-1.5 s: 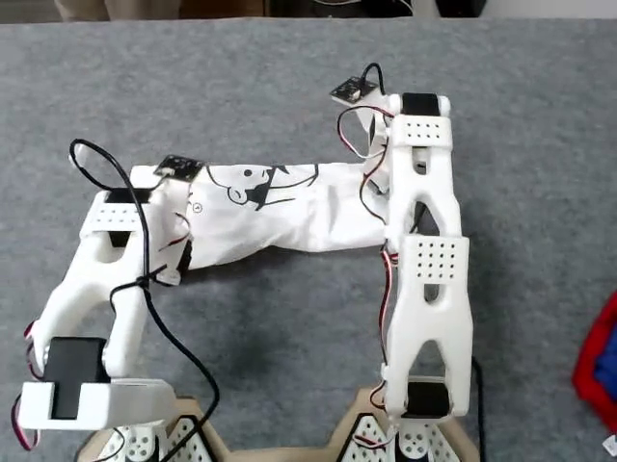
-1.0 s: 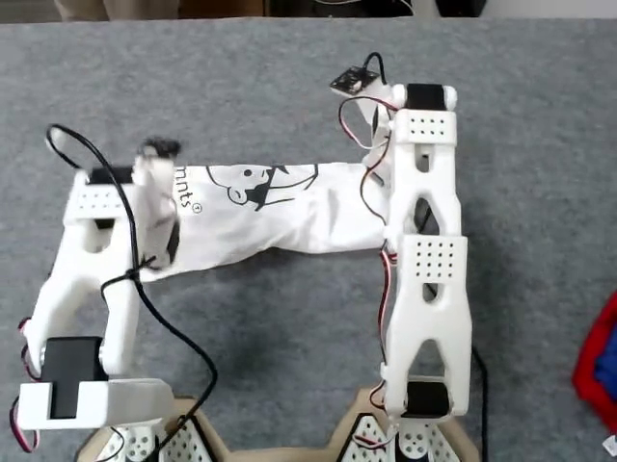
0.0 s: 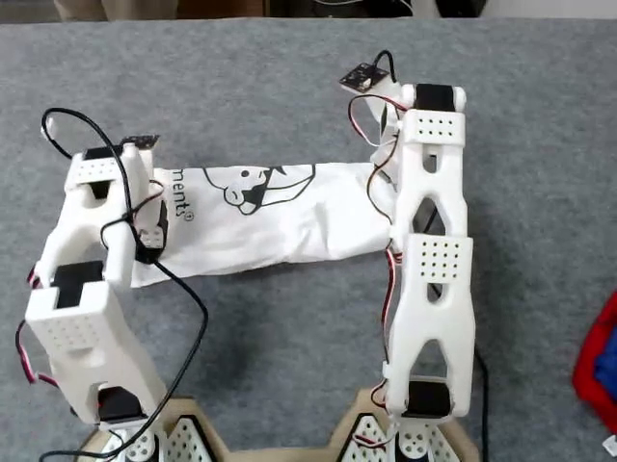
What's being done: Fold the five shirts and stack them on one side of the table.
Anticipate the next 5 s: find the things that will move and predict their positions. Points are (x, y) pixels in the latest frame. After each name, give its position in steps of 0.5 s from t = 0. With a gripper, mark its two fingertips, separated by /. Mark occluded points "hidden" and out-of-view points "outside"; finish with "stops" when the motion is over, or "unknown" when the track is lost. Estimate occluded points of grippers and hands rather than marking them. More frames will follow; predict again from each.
white printed shirt: (264, 218) (264, 218) (264, 218) (264, 218) (265, 218) (276, 217) (295, 213) (313, 210) (328, 208) (342, 206) (347, 207)
left gripper: (141, 254)/(154, 251) (127, 232)/(147, 230) (114, 211)/(141, 208) (112, 211)/(138, 206) (124, 223)/(142, 219) (162, 220)/(175, 218) (221, 204)/(231, 205) (277, 192)/(285, 195) (329, 186)/(338, 188) (375, 181)/(384, 182) (386, 187)/(403, 187)
right gripper: (405, 184)/(394, 191) (428, 172)/(413, 180) (450, 160)/(432, 168) (450, 160)/(432, 168) (450, 160)/(432, 168) (472, 161)/(453, 170) (512, 165)/(492, 172) (535, 169)/(515, 176) (531, 176)/(511, 182) (528, 182)/(509, 188) (528, 182)/(509, 188)

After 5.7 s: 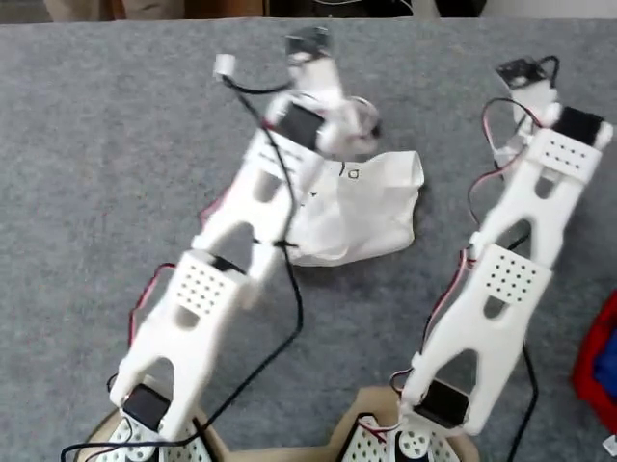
white printed shirt: (348, 208) (348, 208) (348, 208) (352, 212) (367, 226) (369, 226) (370, 227) (373, 232) stops
left gripper: (339, 161)/(364, 158) (240, 158)/(261, 152) (140, 158)/(158, 150) (98, 157)/(115, 150) (98, 162)/(114, 155) (143, 180)/(160, 174) (196, 182)/(213, 180) (199, 190)/(215, 188) (198, 205)/(214, 203) (198, 215)/(212, 213) (198, 215)/(212, 213)
right gripper: (520, 178)/(500, 184) (409, 166)/(389, 176) (327, 172)/(307, 186) (333, 196)/(317, 207) (366, 214)/(354, 221) (381, 218)/(369, 225) (402, 236)/(390, 243) (426, 251)/(412, 259) (413, 219)/(395, 230) (402, 202)/(385, 214) (405, 225)/(393, 233)

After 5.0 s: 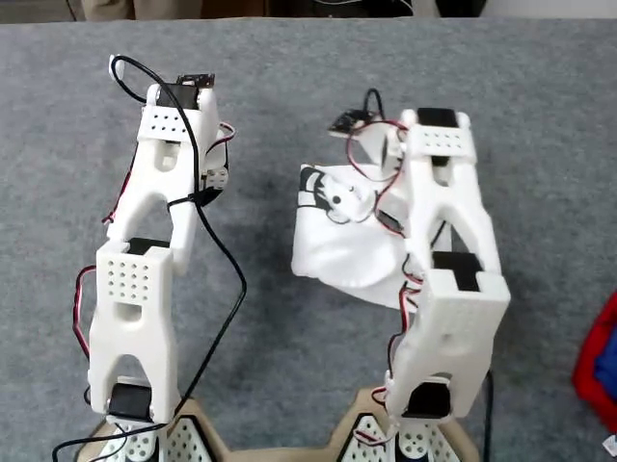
white printed shirt: (376, 234) (380, 238) (380, 239) (379, 239) (379, 239) (377, 239) (376, 239) (376, 239) (373, 236) (361, 225) (348, 214)
left gripper: (198, 215)/(212, 213) (198, 215)/(212, 213) (198, 215)/(212, 213) (266, 202)/(285, 204) (321, 192)/(343, 198) (321, 196)/(343, 201) (319, 199)/(341, 204) (314, 197)/(333, 202) (316, 195)/(329, 197) (300, 184)/(311, 185) (283, 172)/(292, 172)
right gripper: (405, 225)/(393, 233) (427, 254)/(415, 260) (430, 269)/(413, 274) (481, 235)/(459, 237) (522, 207)/(497, 206) (526, 200)/(504, 199) (529, 195)/(510, 193) stops

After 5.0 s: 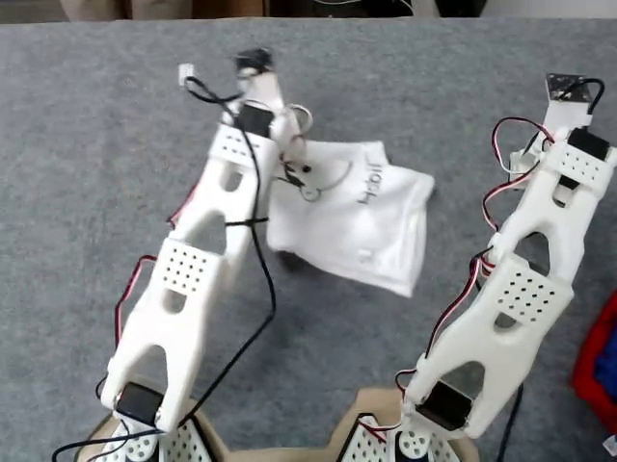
white printed shirt: (348, 214) (334, 202) (328, 197) (327, 196) (319, 192) (309, 184) (300, 173) (296, 169) stops
left gripper: (283, 172)/(292, 172) (267, 161)/(283, 153) (275, 158)/(296, 149) (286, 167)/(302, 161) (283, 167)/(294, 162) (271, 158)/(285, 151) (254, 150)/(274, 139) (228, 141)/(249, 130) (225, 143)/(246, 131) (235, 150)/(254, 138) (241, 163)/(254, 154)
right gripper: (529, 195)/(510, 193) (502, 189)/(482, 189) (491, 186)/(471, 187) (490, 186)/(470, 187) (490, 186)/(469, 187) (489, 187)/(469, 188) (488, 188)/(468, 189) (477, 177)/(457, 179) (409, 157)/(387, 162) (355, 157)/(334, 162) (354, 167)/(339, 171)

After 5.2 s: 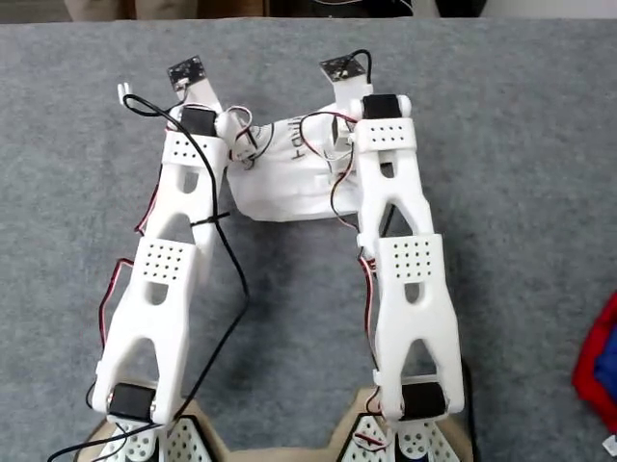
left gripper: (243, 167)/(254, 161) (225, 165)/(237, 157) (228, 140)/(250, 127) (235, 168)/(254, 160) (242, 197)/(258, 192) (234, 208)/(249, 204) (232, 170)/(252, 164) (232, 158)/(252, 149) (229, 159)/(243, 152) (220, 144)/(235, 137) (201, 133)/(221, 127)
right gripper: (354, 170)/(341, 174) (355, 167)/(344, 170) (381, 141)/(361, 144) (369, 144)/(348, 149) (358, 148)/(335, 154) (369, 150)/(349, 155) (374, 147)/(353, 151) (352, 149)/(331, 155) (354, 153)/(337, 159) (373, 145)/(355, 150) (383, 129)/(359, 132)

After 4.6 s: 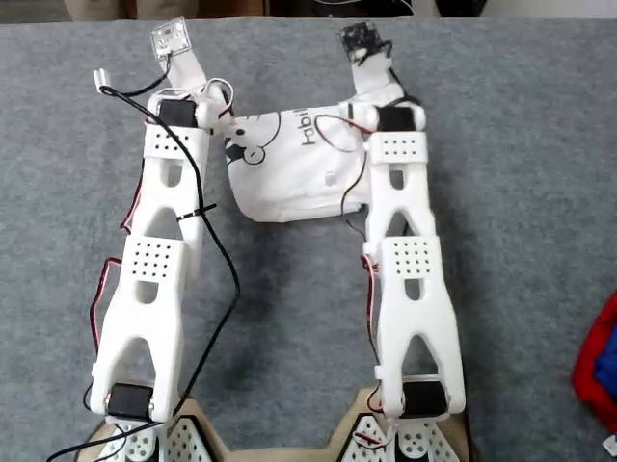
white printed shirt: (300, 163) (301, 164) (302, 165) (302, 165) (302, 165) (302, 165) (302, 165) (302, 157) (304, 153) (306, 155) (350, 155)
left gripper: (218, 141)/(233, 133) (197, 132)/(218, 125) (180, 121)/(206, 114) (155, 147)/(184, 139) (114, 219)/(142, 209) (97, 264)/(125, 254) stops
right gripper: (378, 142)/(359, 147) (385, 126)/(359, 129) (391, 119)/(364, 120) (400, 147)/(373, 145) (380, 189)/(357, 179) (348, 206)/(329, 193) (338, 203)/(319, 190) (340, 199)/(323, 187) (341, 197)/(328, 187) (344, 194)/(334, 186) (390, 179)/(383, 171)

